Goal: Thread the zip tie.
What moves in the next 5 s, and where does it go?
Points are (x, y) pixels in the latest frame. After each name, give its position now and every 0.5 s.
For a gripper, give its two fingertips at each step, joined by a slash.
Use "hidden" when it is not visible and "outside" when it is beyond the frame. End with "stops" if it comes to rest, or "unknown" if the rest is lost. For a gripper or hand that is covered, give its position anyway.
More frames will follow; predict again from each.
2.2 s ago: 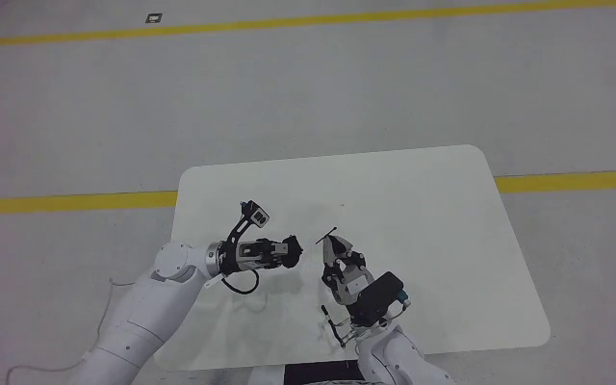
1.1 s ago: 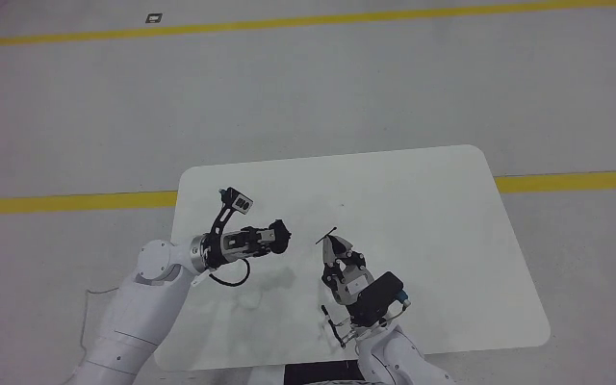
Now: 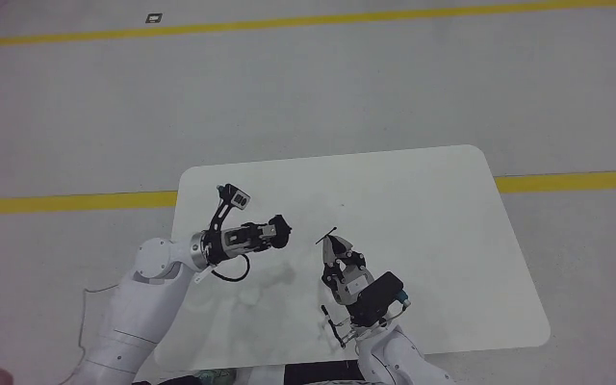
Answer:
black zip tie: (326, 235) (326, 235) (306, 241) (298, 237) (291, 233) (292, 230) stops
robot's right gripper: (326, 234)/(326, 234) (325, 234)/(326, 234) (305, 241)/(306, 240) (300, 236)/(301, 236) (291, 232)/(292, 231) (292, 229)/(293, 228) stops

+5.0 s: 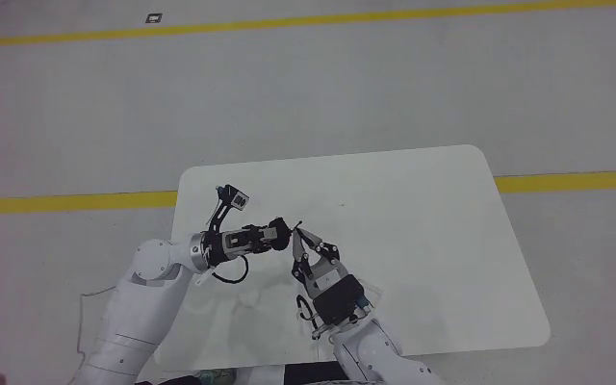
black zip tie: (295, 229) (294, 229) (294, 229) (294, 229) (293, 230) (291, 232) (289, 234) stops
robot's right gripper: (295, 227)/(295, 226) (294, 226)/(295, 226) (295, 227)/(296, 226) (294, 228)/(294, 227) (294, 226)/(295, 226) (294, 227)/(294, 227) (292, 232)/(293, 232) (286, 234)/(287, 234) (286, 235)/(286, 235) (282, 239)/(282, 238) (285, 234)/(286, 234)

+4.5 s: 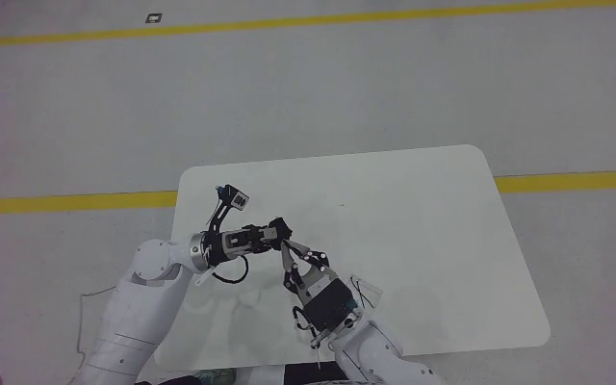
black zip tie: (283, 240) (285, 236) (289, 230) (295, 226) (298, 225) (300, 224) (301, 223) (296, 228) (293, 231) stops
robot's right gripper: (282, 239)/(282, 238) (285, 234)/(286, 234) (290, 228)/(291, 227) (297, 224)/(298, 224) (301, 221)/(302, 221) (301, 221)/(302, 220) (305, 219)/(306, 219) (300, 225)/(300, 224) (297, 228)/(298, 227) (291, 231)/(291, 231) (289, 232)/(290, 231)

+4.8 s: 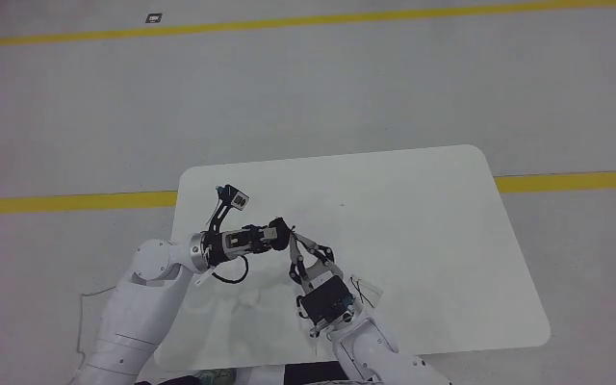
black zip tie: (290, 232) (289, 232) (289, 232) (287, 227) (250, 211) (243, 203) (247, 196) (250, 192) stops
black plastic mounting part: (279, 234) (279, 234) (279, 234) (278, 231) (250, 226) (244, 221) (248, 214) stops
robot's left gripper: (290, 231)/(289, 231) (290, 231)/(289, 231) (290, 231)/(289, 231) (289, 227)/(289, 227) (260, 220)/(259, 220) (253, 212)/(253, 211) (260, 210)/(259, 209) (260, 204)/(260, 204) stops
robot's right gripper: (291, 231)/(291, 230) (291, 231)/(292, 231) (280, 253)/(335, 221) (277, 260)/(344, 222) (289, 251)/(354, 212) (289, 249)/(353, 208) (284, 251)/(346, 207) (275, 244)/(334, 201) (270, 233)/(297, 211) (264, 228)/(295, 203) (258, 241)/(317, 195)

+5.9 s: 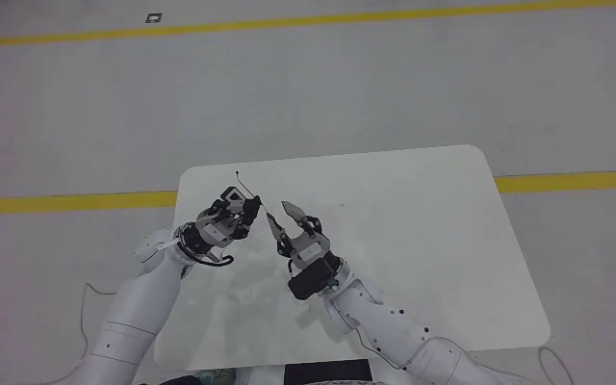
black zip tie: (250, 192) (250, 192) (249, 192) (251, 198) (258, 203) (266, 202) (273, 201) (278, 202) (283, 204) (284, 208) (285, 210)
robot's right gripper: (266, 215)/(285, 200) (262, 213)/(276, 202) (262, 210)/(272, 202) (267, 204)/(267, 204) (278, 201)/(278, 201) (288, 197)/(289, 197) (296, 195)/(297, 195) (302, 194)/(303, 193) (308, 194)/(308, 194) (315, 196)/(316, 195) (290, 218)/(346, 185)

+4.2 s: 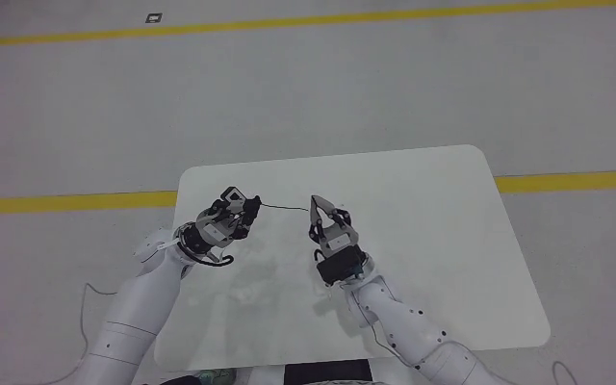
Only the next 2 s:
black zip tie: (283, 207) (284, 209) (282, 211) (275, 213) (271, 215)
black plastic mounting part: (250, 211) (251, 212) (247, 214) (237, 216) (232, 217)
robot's left gripper: (260, 204)/(260, 204) (264, 204)/(264, 204) (261, 213)/(260, 213) (249, 207)/(248, 206) (243, 212)/(242, 211)
robot's right gripper: (311, 195)/(312, 195) (301, 204)/(329, 189) (288, 221)/(350, 185) stops

